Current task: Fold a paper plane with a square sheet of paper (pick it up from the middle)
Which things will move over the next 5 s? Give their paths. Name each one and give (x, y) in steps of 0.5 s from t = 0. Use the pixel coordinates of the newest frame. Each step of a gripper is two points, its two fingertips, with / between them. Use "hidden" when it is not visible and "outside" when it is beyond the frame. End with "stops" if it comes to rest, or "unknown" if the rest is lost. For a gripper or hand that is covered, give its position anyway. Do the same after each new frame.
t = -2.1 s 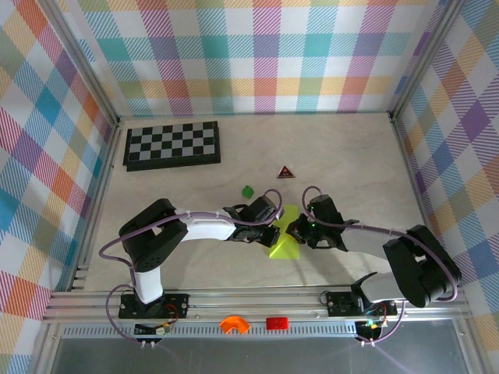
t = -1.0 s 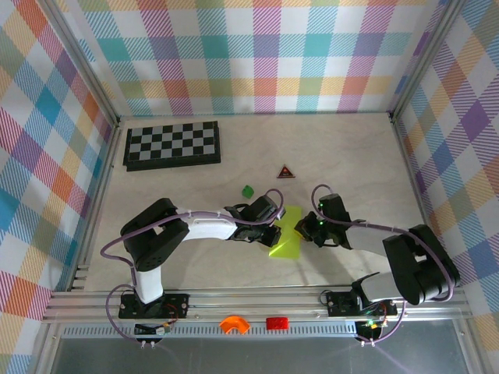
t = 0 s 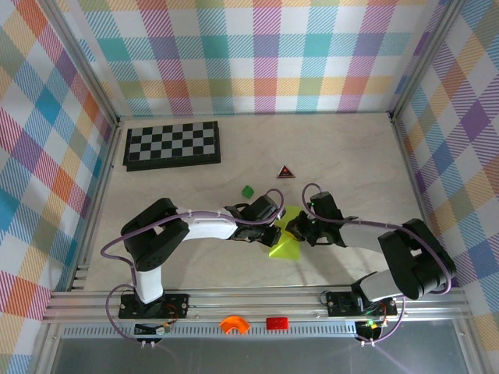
robot's left gripper: (275, 236)/(276, 237) (273, 235)/(277, 237) (272, 230)/(276, 231) (280, 248)/(281, 248) (277, 250)/(279, 250) (271, 254)/(273, 254) (263, 257)/(265, 258) (280, 244)/(281, 244) (278, 247)/(278, 247) stops
robot's right gripper: (286, 231)/(287, 231) (290, 234)/(290, 234) (290, 234)/(290, 235) (290, 234)/(290, 235) (290, 234)/(290, 235) (290, 234)/(290, 235) (290, 234)/(290, 234) (290, 234)/(290, 234) (290, 232)/(290, 233) (293, 238)/(293, 238) (302, 226)/(302, 227)

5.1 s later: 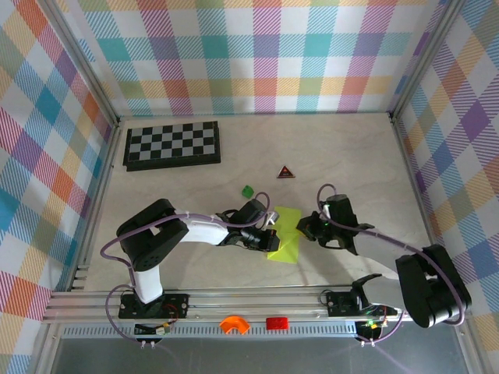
robot's left gripper: (278, 247)/(278, 247) (274, 248)/(274, 248) (285, 247)/(285, 247) (278, 254)/(278, 254) (269, 260)/(271, 260) (272, 251)/(273, 252) stops
robot's right gripper: (297, 228)/(297, 228) (289, 235)/(290, 235) (290, 235)/(290, 235) (290, 236)/(290, 236) (289, 236)/(290, 236) (289, 235)/(290, 236) (289, 235)/(289, 235) (278, 243)/(278, 243) (288, 234)/(288, 235) (282, 245)/(282, 246) (286, 237)/(286, 237)

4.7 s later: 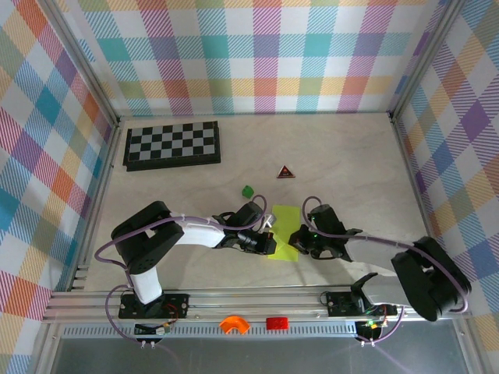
robot's left gripper: (275, 250)/(275, 250) (275, 250)/(275, 250) (274, 250)/(274, 250) (274, 250)/(274, 250) (274, 251)/(274, 251) (279, 235)/(281, 236) (274, 237)/(275, 237) stops
robot's right gripper: (289, 243)/(290, 243) (285, 237)/(286, 237) (301, 231)/(301, 231) (281, 237)/(282, 237) (296, 228)/(297, 228) (303, 220)/(308, 225) (301, 240)/(307, 246) (288, 251)/(298, 258) (283, 245)/(294, 255) (289, 229)/(295, 234) (292, 230)/(294, 231)

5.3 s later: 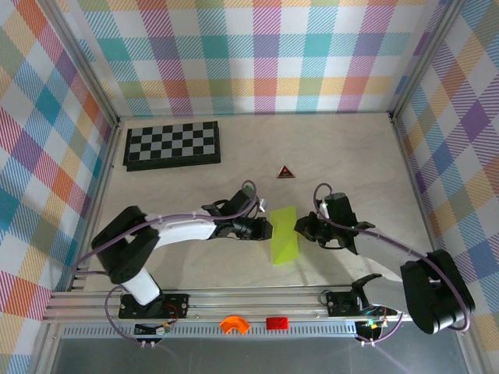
lime green paper sheet: (284, 235) (298, 231) (321, 226) (301, 227) (286, 228) stops
robot's left gripper: (268, 234)/(271, 234) (236, 217)/(240, 216) (217, 214)/(221, 213) (195, 217)/(201, 214) (214, 225)/(219, 222) (255, 225)/(260, 223) (265, 231)/(271, 229) (270, 232)/(275, 230) stops
robot's right gripper: (295, 228)/(296, 229) (302, 219)/(303, 219) (320, 213)/(322, 213) (279, 219)/(282, 217) (274, 217)/(282, 218) (295, 224)/(296, 225) (295, 230)/(295, 231) stops

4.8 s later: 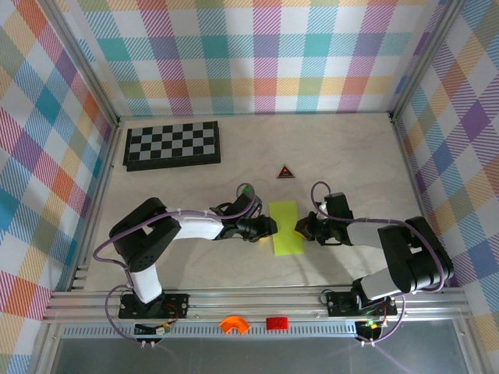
lime green paper sheet: (286, 228) (287, 228) (287, 228) (288, 228) (280, 229) (277, 228) (275, 227) stops
robot's left gripper: (269, 234)/(276, 232) (273, 234)/(279, 232) (275, 231)/(282, 229) (278, 229)/(281, 228) (272, 231)/(272, 231) (266, 227)/(267, 227) stops
robot's right gripper: (295, 230)/(295, 231) (295, 231)/(295, 231) (295, 231)/(295, 231) (294, 230)/(295, 231) (291, 220)/(300, 226) (274, 247)/(284, 242) (268, 255)/(279, 239) (273, 245)/(282, 234) (275, 243)/(282, 236) (273, 245)/(279, 239) (272, 246)/(279, 239)

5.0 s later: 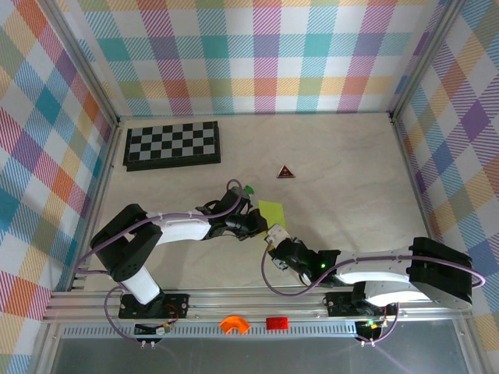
lime green paper sheet: (272, 228) (272, 229) (271, 233) (269, 239) stops
robot's left gripper: (267, 228)/(267, 228) (266, 229)/(267, 229) (254, 230)/(264, 227) (242, 215)/(249, 212) (257, 222)/(260, 221) (265, 227)/(268, 226) stops
robot's right gripper: (272, 246)/(279, 239) (273, 243)/(277, 240) (271, 242)/(271, 242) (262, 255)/(262, 255) (261, 257)/(261, 257) (262, 257)/(262, 256) (267, 251)/(267, 251) (269, 250)/(269, 250) (271, 249)/(272, 249) stops

